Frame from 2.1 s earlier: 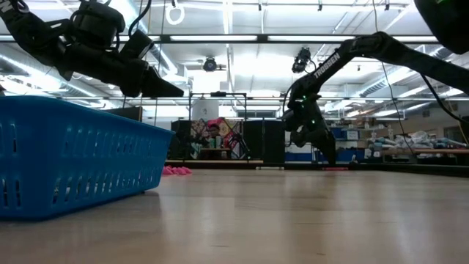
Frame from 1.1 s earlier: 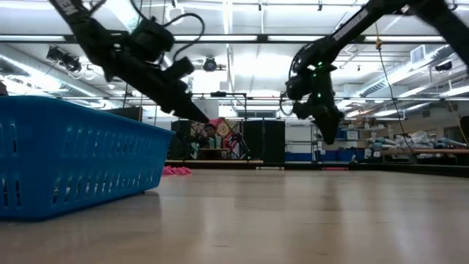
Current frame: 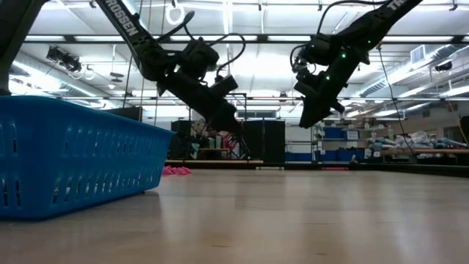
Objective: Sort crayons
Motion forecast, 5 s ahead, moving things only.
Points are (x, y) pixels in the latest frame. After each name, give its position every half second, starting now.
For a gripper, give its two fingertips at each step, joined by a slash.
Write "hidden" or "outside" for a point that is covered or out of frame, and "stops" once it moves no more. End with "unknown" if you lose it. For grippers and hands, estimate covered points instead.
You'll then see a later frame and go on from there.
robot's left gripper: (242, 132)/(245, 134) (252, 134)/(255, 136) (253, 140)/(256, 142) (263, 148)/(267, 149) (274, 145)/(276, 144) (268, 151)/(271, 149) (260, 152)/(261, 151) (231, 147)/(231, 147) (217, 136)/(218, 136) stops
robot's right gripper: (300, 127)/(304, 128) (306, 140)/(311, 141) (305, 139)/(310, 139) (314, 128)/(319, 128) (313, 122)/(317, 123) (310, 120)/(314, 121) (291, 144)/(296, 145) (260, 149)/(266, 151) (261, 147)/(265, 147) (261, 129)/(264, 130) (266, 152)/(269, 154)

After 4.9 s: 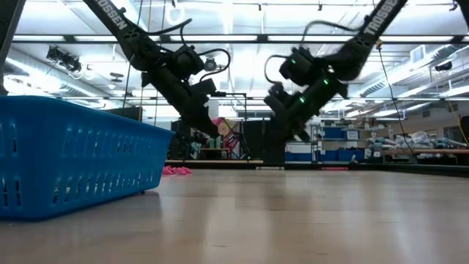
robot's right gripper: (260, 146)/(263, 148) (276, 160)/(279, 162) (267, 155)/(269, 156) (253, 160)/(255, 161) (257, 163)/(259, 164) (263, 164)/(265, 165) (268, 168)/(270, 168) (265, 163)/(265, 163) (271, 163)/(271, 163) (276, 166)/(276, 166) (267, 158)/(267, 158)

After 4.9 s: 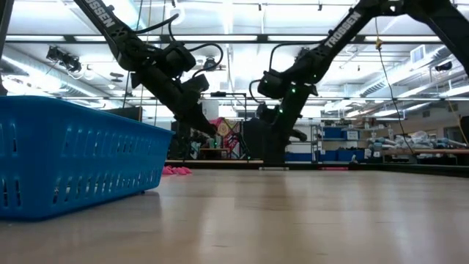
light gray crayon: (274, 169) (276, 169) (277, 169) (277, 169) (276, 169) (266, 159) (249, 145) (244, 142) (240, 139) (230, 130) (219, 119)
robot's left gripper: (214, 134)/(214, 134) (214, 134)/(214, 134) (213, 136)/(213, 136) (213, 137)/(214, 137) (214, 137)/(214, 137) (218, 140)/(217, 141) (227, 133)/(227, 136) (228, 134)/(227, 136) (225, 138)/(225, 138) (222, 140)/(222, 140) (210, 126)/(210, 127)
robot's right gripper: (265, 157)/(265, 157) (273, 162)/(274, 161) (272, 163)/(276, 160) (280, 171)/(283, 169) (281, 171)/(282, 171) (272, 159)/(272, 159) (248, 143)/(248, 143) (241, 139)/(242, 139) (239, 137)/(239, 137) (250, 121)/(252, 121) (263, 119)/(267, 118)

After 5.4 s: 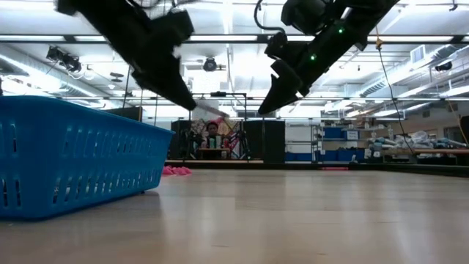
light gray crayon: (210, 110) (183, 81) (137, 70) hidden hidden hidden hidden hidden hidden hidden hidden
robot's left gripper: (194, 110)/(195, 110) (163, 82)/(164, 80) (99, 80)/(101, 75) (78, 125)/(83, 113) (135, 107)/(136, 97) (188, 97)/(183, 107) (195, 107)/(191, 117) (197, 95)/(197, 100) (182, 88)/(183, 91) (175, 93)/(176, 92) (174, 96)/(175, 95)
robot's right gripper: (259, 112)/(263, 112) (256, 106)/(258, 106) (256, 102)/(257, 102) (256, 102)/(257, 102) (259, 109)/(259, 108) (262, 114)/(265, 112) (268, 120)/(272, 118) (279, 127)/(284, 127) (277, 148)/(283, 147) (276, 156)/(282, 155) (282, 153)/(289, 152)

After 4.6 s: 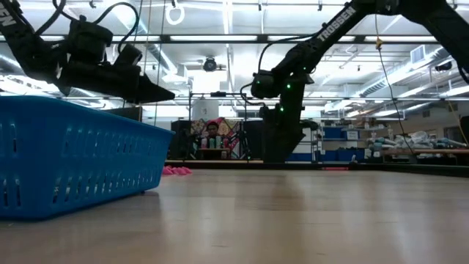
robot's right gripper: (279, 158)/(286, 156) (282, 150)/(289, 150) (297, 148)/(302, 146) (318, 155)/(321, 153) (325, 164)/(328, 162) (318, 161)/(322, 160) (326, 162)/(330, 160) (325, 170)/(327, 170) (324, 167)/(326, 167) (321, 164)/(322, 164) (327, 168)/(327, 168)

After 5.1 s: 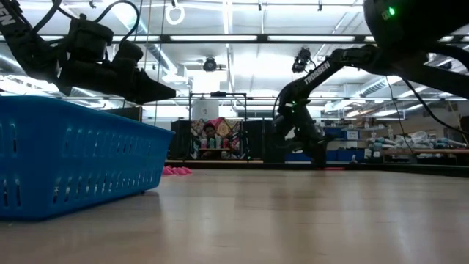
robot's right gripper: (323, 169)/(323, 169) (303, 158)/(303, 158) (309, 162)/(309, 162) (318, 166)/(318, 166) (319, 164)/(319, 164) (327, 165)/(327, 165) (319, 154)/(320, 154) (320, 150)/(322, 148) (328, 152)/(330, 149) (333, 161)/(335, 158) (328, 161)/(331, 158)

